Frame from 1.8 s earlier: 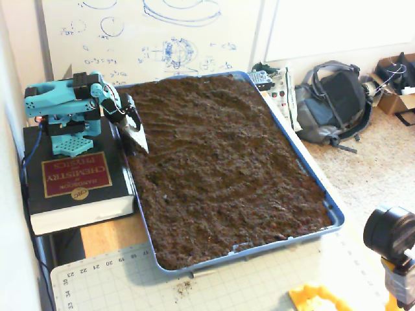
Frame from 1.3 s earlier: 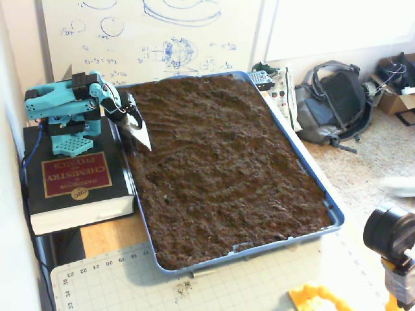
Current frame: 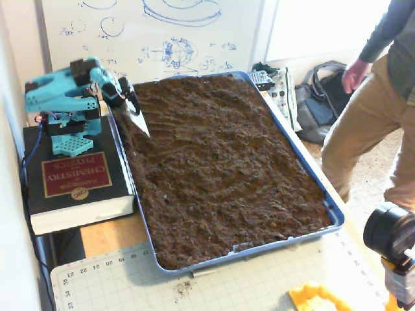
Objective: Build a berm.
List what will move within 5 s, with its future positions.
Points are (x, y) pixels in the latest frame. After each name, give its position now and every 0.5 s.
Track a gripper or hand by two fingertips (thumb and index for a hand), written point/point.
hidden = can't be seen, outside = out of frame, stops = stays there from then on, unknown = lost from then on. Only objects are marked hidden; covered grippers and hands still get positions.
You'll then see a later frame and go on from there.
metal scoop blade: (136, 117) (132, 112) (129, 107) (127, 105) (133, 109) (147, 111) (162, 109) (167, 107) (157, 105) (147, 102) (145, 107)
robot gripper: (138, 115)/(134, 116) (136, 110)/(132, 111) (134, 105)/(130, 106) (134, 104)/(129, 104) (140, 107)/(135, 107) (153, 108)/(148, 109) (167, 106)/(163, 107) (172, 104)/(168, 105) (162, 102)/(158, 103) (152, 99)/(148, 100) (152, 104)/(147, 104)
hand on the left: (354, 89)/(348, 93) (332, 87)/(326, 91) (309, 84)/(303, 89) (303, 79)/(297, 86) (307, 72)/(302, 82) (297, 71)/(292, 82) (302, 72)/(296, 83) (304, 72)/(299, 83) (304, 72)/(299, 83) (305, 71)/(300, 82) (316, 72)/(310, 83)

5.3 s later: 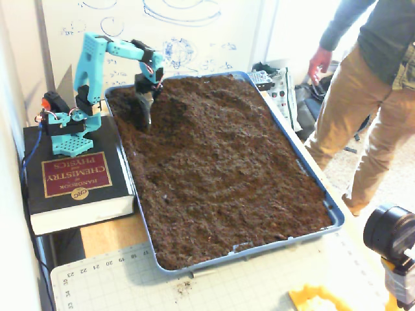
metal scoop blade: (145, 110) (158, 107) (171, 98) (153, 107) (148, 132) (153, 136) (163, 139) (179, 129) (189, 117) (179, 112) (154, 144)
robot gripper: (151, 106)/(146, 107) (163, 104)/(159, 105) (177, 96)/(173, 97) (159, 103)/(154, 104) (156, 127)/(150, 128) (160, 131)/(155, 132) (170, 134)/(165, 135) (185, 125)/(180, 126) (194, 113)/(189, 115) (185, 107)/(180, 110) (161, 138)/(156, 140)
hand on the left: (322, 73)/(316, 84) (333, 65)/(328, 75) (326, 55)/(320, 68) (342, 59)/(337, 70) (382, 71)/(379, 81) (395, 83)/(392, 91) (413, 134)/(409, 139) outside outside outside outside

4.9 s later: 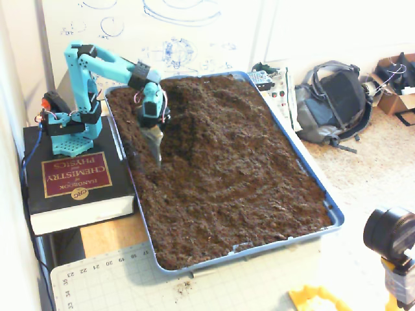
metal scoop blade: (153, 142) (157, 153) (161, 163) (183, 163) (196, 160) (203, 148) (209, 134) (228, 118) (238, 105) (230, 97) (223, 93)
robot gripper: (160, 135)/(155, 138) (164, 146)/(159, 149) (167, 157)/(162, 159) (189, 157)/(184, 159) (202, 153)/(196, 156) (208, 143)/(203, 145) (214, 131)/(208, 133) (232, 117)/(227, 119) (241, 105)/(237, 107) (231, 95)/(227, 97) (223, 91)/(220, 94)

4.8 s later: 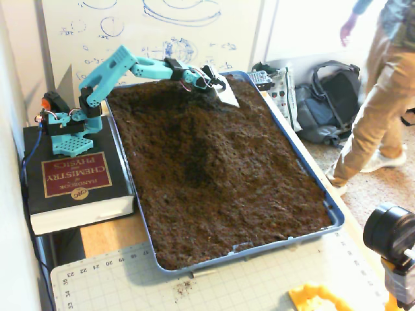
metal scoop blade: (224, 91) (220, 96) (216, 102) (211, 105) (204, 103) (213, 97) (241, 110) (239, 132) (231, 134) (228, 134) (240, 133)
robot gripper: (224, 89)/(221, 92) (222, 94)/(218, 97) (219, 99)/(215, 101) (215, 103)/(211, 105) (208, 101)/(204, 103) (217, 93)/(213, 96) (243, 108)/(239, 111) (241, 131)/(237, 133) (235, 132)/(230, 133) (232, 131)/(227, 133) (243, 130)/(238, 133)
hand on the left: (348, 39)/(344, 47) (314, 47)/(311, 55) (280, 56)/(277, 64) (252, 61)/(250, 70) (254, 57)/(252, 66) (269, 60)/(268, 71) (304, 65)/(301, 76) (336, 82)/(332, 93) (367, 110)/(362, 121) (395, 125)/(389, 137) (400, 117)/(394, 127)

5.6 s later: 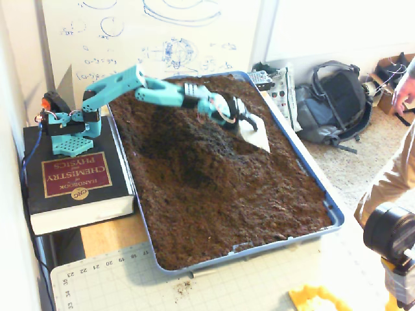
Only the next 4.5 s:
metal scoop blade: (254, 132) (247, 147) (241, 162) (229, 160) (220, 153) (214, 120) (167, 107) (131, 127) (132, 134) (133, 133)
robot gripper: (256, 130)/(252, 132) (250, 145)/(245, 147) (244, 160)/(239, 162) (233, 159)/(228, 160) (225, 151)/(220, 151) (219, 115)/(214, 117) (172, 102)/(167, 104) (136, 125)/(132, 126) (136, 132)/(131, 132) (136, 132)/(132, 133)

